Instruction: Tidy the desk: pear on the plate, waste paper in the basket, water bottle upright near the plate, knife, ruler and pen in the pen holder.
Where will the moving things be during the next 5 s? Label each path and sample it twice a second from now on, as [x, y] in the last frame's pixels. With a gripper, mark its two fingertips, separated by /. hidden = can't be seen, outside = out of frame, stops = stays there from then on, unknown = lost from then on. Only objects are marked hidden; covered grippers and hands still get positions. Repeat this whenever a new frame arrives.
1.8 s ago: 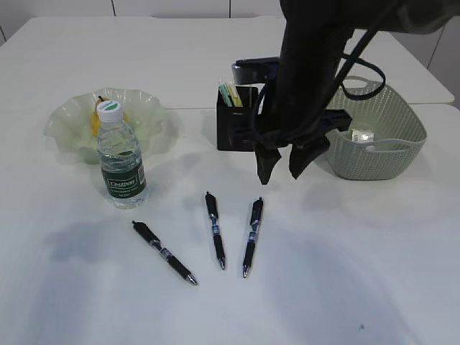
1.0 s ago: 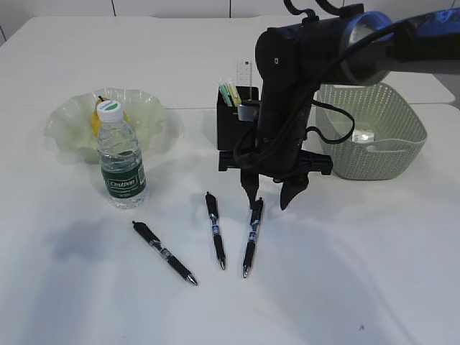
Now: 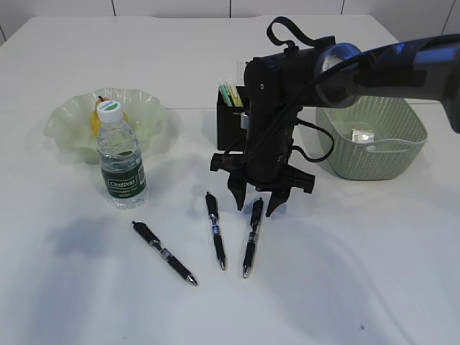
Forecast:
black retractable pen: [252, 237] [252, 237] [252, 237] [252, 237] [257, 241] [273, 229] [300, 181] [316, 149] [331, 117] [280, 92] [255, 66]
robot's right gripper: [242, 205]/[266, 211] [244, 208]/[267, 214] [246, 208]/[269, 213] [247, 212]/[269, 217] [257, 217]/[265, 218] [266, 204]/[274, 204] [286, 148]/[294, 147] [336, 135]/[346, 133] [329, 83]/[338, 81] [264, 49]/[272, 47] [246, 44]/[253, 41]

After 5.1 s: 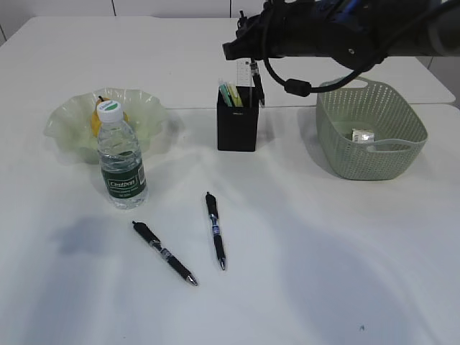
black retractable pen: [253, 62] [231, 53] [234, 66] [233, 92] [229, 109] stops
robot's right gripper: [245, 37]/[252, 34] [225, 33]/[231, 31] [235, 39]/[240, 38] [233, 62]/[241, 60] [231, 66]/[249, 62] [240, 44]/[259, 37] [237, 45]/[256, 38] [240, 48]/[258, 38] [221, 40]/[240, 33] [209, 30]/[230, 26] [231, 53]/[252, 49]

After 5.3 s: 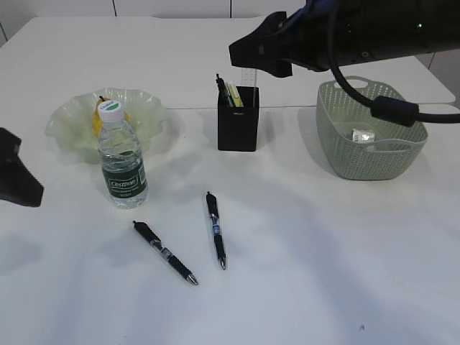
black retractable pen: [165, 253] [165, 253] [165, 253] [165, 253] [165, 253] [165, 253] [165, 253] [165, 254] [161, 257] [158, 257] [147, 231]
robot's left gripper: outside/[29, 203] [70, 215]/[110, 198] [118, 240]/[149, 221] [148, 233]/[176, 214] [172, 273]/[198, 250] [171, 281]/[197, 259] [175, 284]/[201, 262] [167, 294]/[192, 273] [169, 294]/[180, 285] [166, 290]/[170, 287] [150, 268]/[154, 266]

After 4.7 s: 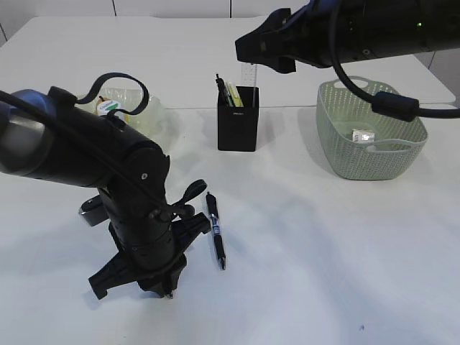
black retractable pen: [157, 257] [138, 212] [131, 170] [127, 130] [142, 94] [181, 57] [203, 51] [224, 39] [246, 42] [249, 37] [246, 37]
water bottle with green label: [121, 157] hidden hidden [132, 144] stops
robot's left gripper: [165, 289]/[169, 286] [139, 248]/[143, 246] [128, 202]/[132, 201] [112, 168]/[117, 168] [123, 130]/[128, 130] [165, 102]/[170, 103] [184, 94]/[188, 94] [211, 83]/[215, 83] [232, 87]/[237, 88] [237, 81]/[242, 82] [227, 80]/[231, 81]
robot's right gripper: [240, 48]/[262, 43] [240, 48]/[262, 43] [240, 47]/[262, 43] [240, 47]/[262, 42] [239, 44]/[261, 43] [236, 34]/[259, 37] outside/[253, 13] outside/[250, 3] outside/[249, 1] outside/[246, 2] outside/[244, 3]

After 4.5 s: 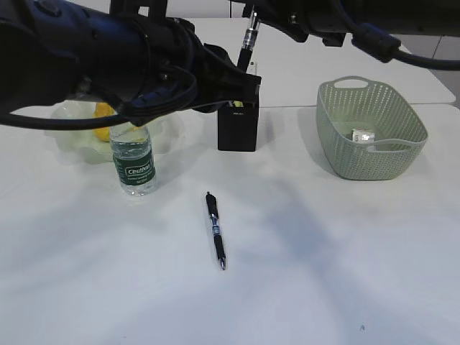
black retractable pen: [249, 37] [246, 37] [242, 37] [238, 37] [239, 39] [247, 41] [249, 49] [255, 49] [261, 60] [261, 64] [260, 71]
robot's left gripper: [237, 82]/[241, 83] [227, 80]/[231, 81] [227, 80]/[231, 80] [222, 79]/[235, 81] [210, 79]/[239, 86] [156, 63]/[185, 72] [90, 92]/[119, 97] [27, 128]/[58, 130] [21, 130]/[50, 132] stops
robot's right gripper: outside/[246, 2] outside/[244, 3] [240, 0]/[245, 5] outside/[241, 4] outside/[242, 4] [251, 2]/[256, 6] [249, 24]/[254, 28] [254, 26]/[258, 29] [269, 36]/[273, 38] [267, 48]/[270, 50] [267, 48]/[270, 50]

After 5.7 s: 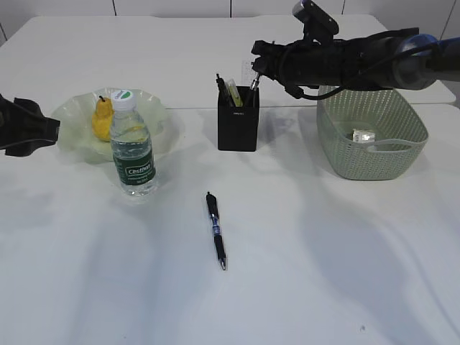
black retractable pen: [255, 84] [248, 109] stops
robot's left gripper: [19, 132]/[48, 134] [19, 132]/[48, 134] [20, 132]/[48, 134] [20, 132]/[47, 134] [15, 125]/[43, 127] [48, 123]/[75, 126] [105, 165]/[130, 167] [173, 203]/[201, 203] [188, 229]/[221, 223] [194, 244]/[222, 238] [201, 250]/[229, 243]
robot's right gripper: [261, 62]/[265, 65] [252, 61]/[263, 67] [247, 56]/[259, 62] outside/[267, 0] outside outside/[308, 13] outside stops

